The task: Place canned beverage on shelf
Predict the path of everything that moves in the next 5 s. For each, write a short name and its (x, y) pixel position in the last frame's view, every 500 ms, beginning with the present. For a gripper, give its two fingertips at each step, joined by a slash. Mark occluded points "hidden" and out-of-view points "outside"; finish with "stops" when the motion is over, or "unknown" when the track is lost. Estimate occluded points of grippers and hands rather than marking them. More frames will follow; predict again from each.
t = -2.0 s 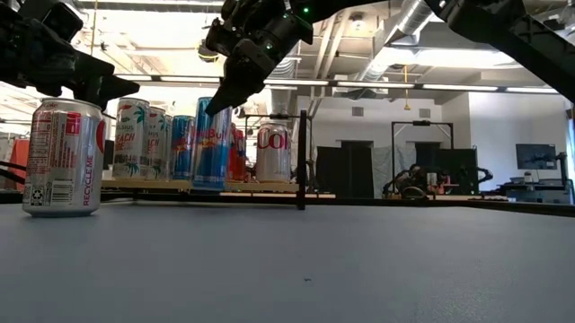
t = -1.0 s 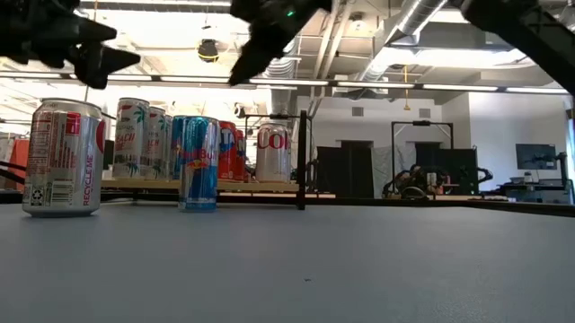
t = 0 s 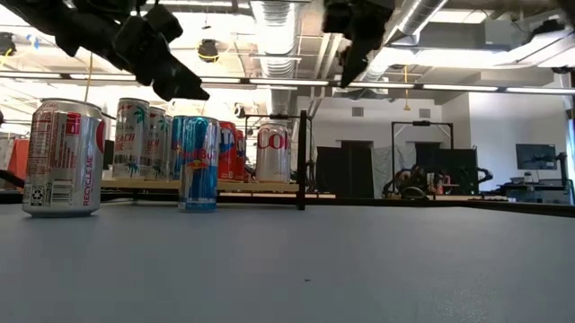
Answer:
blue Red Bull can: (199, 164) (199, 164) (199, 164) (199, 164) (195, 158) (184, 141) stops
robot's left gripper: (207, 93)/(200, 81) (219, 116)/(209, 104) (220, 133)/(210, 123) (219, 134)/(210, 126) (213, 117)/(207, 110) (199, 110)/(200, 109) (193, 113)/(197, 111) (192, 114)/(197, 112) (192, 114)/(197, 112) (192, 114)/(197, 111) (196, 103)/(202, 101)
robot's right gripper: (348, 70)/(342, 88) (366, 93)/(361, 106) (363, 94)/(358, 106) (360, 93)/(355, 104) stops

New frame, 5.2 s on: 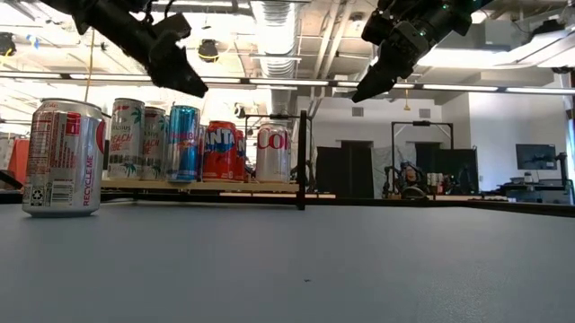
robot's left gripper: (202, 93)/(206, 89) (216, 89)/(214, 85) (217, 131)/(217, 131) (206, 137)/(206, 137) (195, 139)/(195, 139) (188, 141)/(188, 141) (200, 136)/(200, 136) (194, 61)/(194, 61) (176, 23)/(176, 23) (171, 0)/(171, 0) outside
robot's right gripper: (357, 90)/(352, 101) (357, 90)/(352, 101) (357, 90)/(352, 101) (357, 90)/(352, 101) (356, 90)/(352, 101) (356, 90)/(352, 101) (356, 90)/(352, 101) (356, 80)/(348, 94) (419, 48)/(412, 78) outside outside

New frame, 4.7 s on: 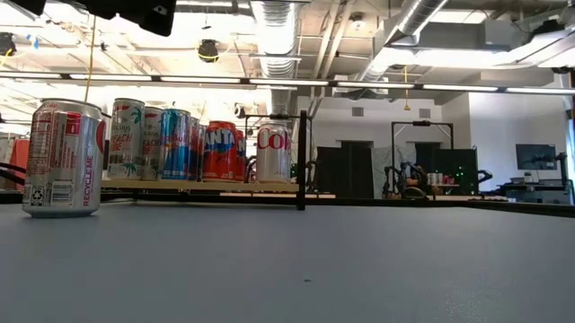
robot's right gripper: outside outside outside outside outside outside outside outside outside (441, 81)/(440, 99) (355, 83)/(357, 99)

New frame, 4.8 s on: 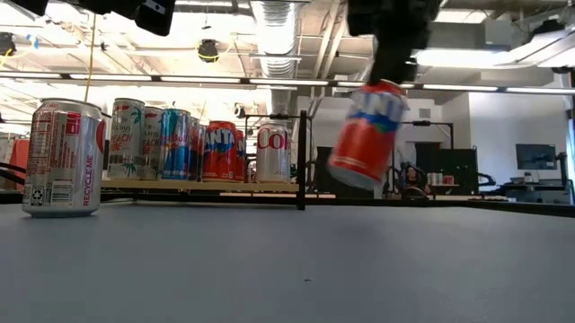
red strawberry Fanta can: (367, 135) (362, 153) (364, 166) (379, 167) (379, 167) (373, 167) (342, 165) (311, 164) (266, 164) (213, 166) (206, 168)
robot's left gripper: outside outside (160, 10)/(160, 10) (167, 12)/(167, 12) (176, 20)/(176, 20) (184, 18)/(184, 18) (188, 17)/(188, 17) (186, 20)/(186, 20) (184, 23)/(184, 23) (194, 37)/(192, 35) (201, 65)/(197, 55)
robot's right gripper: (375, 85)/(377, 101) (337, 117)/(338, 128) (315, 82)/(311, 93) (394, 71)/(387, 83) (429, 111)/(431, 129) (421, 180)/(424, 183) (376, 195)/(373, 195) (329, 196)/(330, 198) (281, 182)/(288, 185) (223, 175)/(238, 176) (218, 159)/(236, 163)

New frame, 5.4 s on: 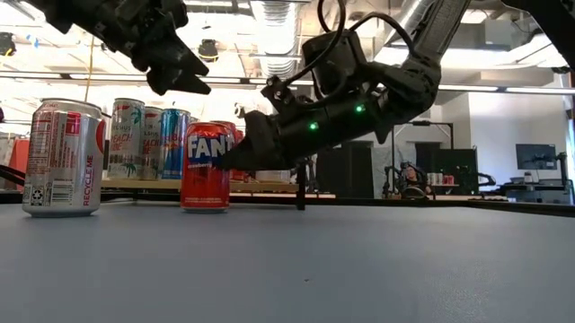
red strawberry Fanta can: (206, 168) (206, 168) (206, 168) (206, 168) (206, 168) (206, 168) (206, 168) (206, 168) (207, 162) (210, 153) (213, 148)
robot's left gripper: (209, 88)/(206, 72) (220, 107)/(222, 95) (221, 120)/(227, 112) (223, 119)/(226, 112) (224, 118)/(228, 108) (213, 136)/(219, 128) (214, 146)/(220, 141) (214, 140)/(222, 133) (211, 147)/(219, 141) (212, 143)/(218, 138) (229, 118)/(232, 113)
robot's right gripper: (220, 164)/(237, 167) (221, 169)/(238, 171) (222, 170)/(238, 170) (222, 170)/(238, 170) (222, 170)/(238, 170) (222, 170)/(238, 170) (222, 171)/(238, 171) (222, 171)/(239, 171) (222, 170)/(238, 170) (223, 172)/(239, 171) (250, 129)/(261, 130)

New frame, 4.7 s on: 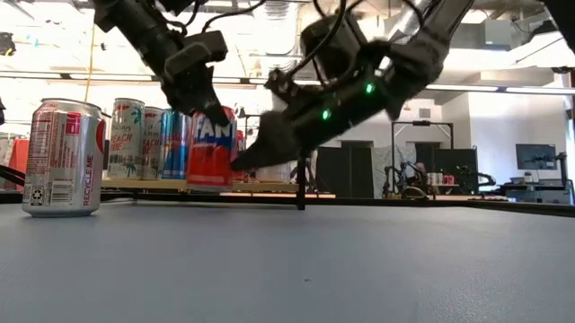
red strawberry Fanta can: (211, 149) (214, 147) (216, 144) (214, 140) (209, 136) (212, 140) (212, 142) stops
robot's left gripper: (221, 127)/(225, 123) (227, 121)/(231, 116) (225, 123)/(229, 120) (226, 123)/(228, 120) (218, 113)/(219, 110) (220, 116)/(225, 114) (217, 120)/(222, 118) (218, 118)/(223, 116) (219, 121)/(224, 120) stops
robot's right gripper: (233, 169)/(247, 167) (257, 126)/(268, 127) (251, 129)/(262, 131) (240, 112)/(252, 116) (220, 125)/(235, 131) (218, 131)/(234, 138) (218, 133)/(235, 139) (220, 129)/(236, 136) (220, 129)/(236, 135) (213, 129)/(230, 136) (216, 128)/(237, 133)

